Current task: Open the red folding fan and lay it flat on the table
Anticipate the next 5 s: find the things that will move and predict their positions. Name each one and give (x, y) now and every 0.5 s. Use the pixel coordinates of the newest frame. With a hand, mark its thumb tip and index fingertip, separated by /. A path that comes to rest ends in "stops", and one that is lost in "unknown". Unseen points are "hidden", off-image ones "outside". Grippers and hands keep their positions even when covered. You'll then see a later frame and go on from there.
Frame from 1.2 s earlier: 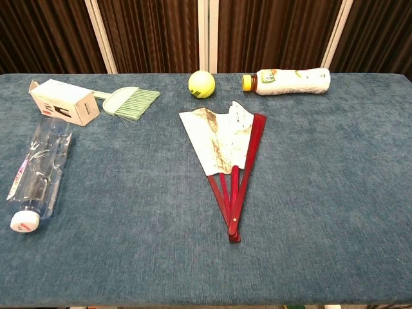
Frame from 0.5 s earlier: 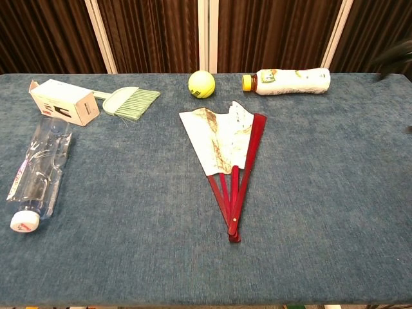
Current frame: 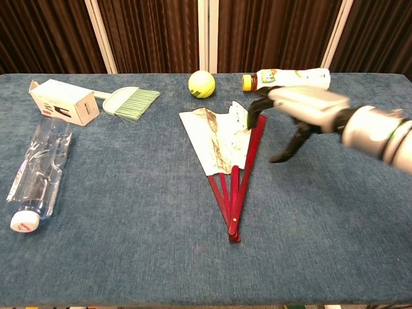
red folding fan: (225, 152) (219, 150) (212, 142) (209, 117) (196, 55) (173, 32) (155, 30) (159, 36) (191, 43) (212, 65) (221, 100)
left robot hand: outside outside outside (3, 104)/(15, 63) (100, 85)/(110, 50) (149, 80)/(142, 45) (162, 70)/(139, 44) (137, 65)/(110, 46) (91, 68)/(74, 47) (83, 85)/(70, 72) (108, 116)/(110, 93)
right robot hand: (270, 161)/(249, 129) (245, 161)/(226, 135) (232, 145)/(217, 132) (222, 105)/(213, 103) (203, 29)/(202, 21) (177, 5)/(181, 1) (158, 0)/(166, 0) (183, 0)/(193, 0) (256, 3)/(265, 0) (307, 37)/(299, 24) (330, 86)/(315, 76)

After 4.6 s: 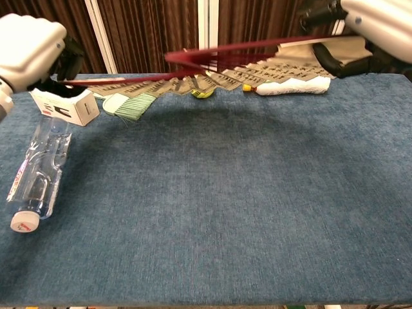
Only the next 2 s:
red folding fan: (216, 70) (222, 108) (235, 138) (237, 145) (239, 150)
left robot hand: (84, 89)/(70, 79) (114, 123)/(120, 97) (129, 155)/(158, 82) outside outside
right robot hand: (316, 45)/(304, 30) (333, 97)/(317, 88) (357, 162)/(315, 89) outside outside

